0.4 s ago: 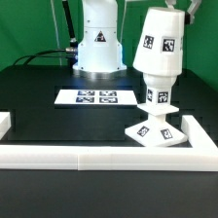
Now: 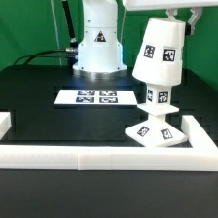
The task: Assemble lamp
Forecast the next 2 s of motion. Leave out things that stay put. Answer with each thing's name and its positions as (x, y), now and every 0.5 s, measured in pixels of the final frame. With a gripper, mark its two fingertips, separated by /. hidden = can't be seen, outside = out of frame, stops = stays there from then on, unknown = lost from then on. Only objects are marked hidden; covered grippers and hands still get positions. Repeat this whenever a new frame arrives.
white lamp shade: (161, 53) (160, 58) (159, 73) (156, 79) (155, 83)
white lamp base: (157, 128) (157, 128) (157, 128) (153, 129) (152, 129)
gripper: (181, 35)/(183, 34) (181, 40)/(183, 40) (179, 55)/(182, 55) (181, 62)/(184, 62) (169, 58)/(195, 57)

